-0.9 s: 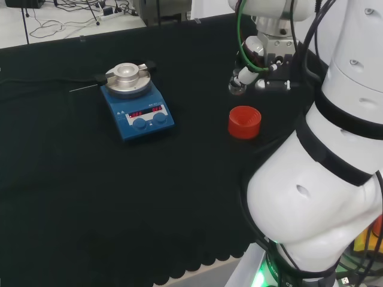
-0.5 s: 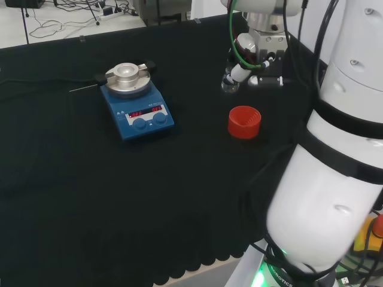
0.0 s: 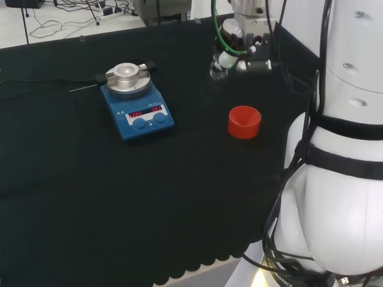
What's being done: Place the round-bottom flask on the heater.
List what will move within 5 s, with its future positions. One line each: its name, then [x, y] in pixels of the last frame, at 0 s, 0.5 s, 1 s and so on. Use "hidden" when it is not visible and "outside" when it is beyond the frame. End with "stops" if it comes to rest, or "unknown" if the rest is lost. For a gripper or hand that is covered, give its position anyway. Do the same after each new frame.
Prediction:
clear glass round-bottom flask: [219, 68] [206, 55] [180, 44] [162, 44] [151, 47] [144, 50] [138, 51] [131, 52] [128, 54] [126, 57] [125, 61]
robot's hand: [221, 65] [208, 50] [182, 40] [162, 37] [152, 42] [144, 44] [138, 45] [131, 46] [128, 50] [126, 52] [125, 54]

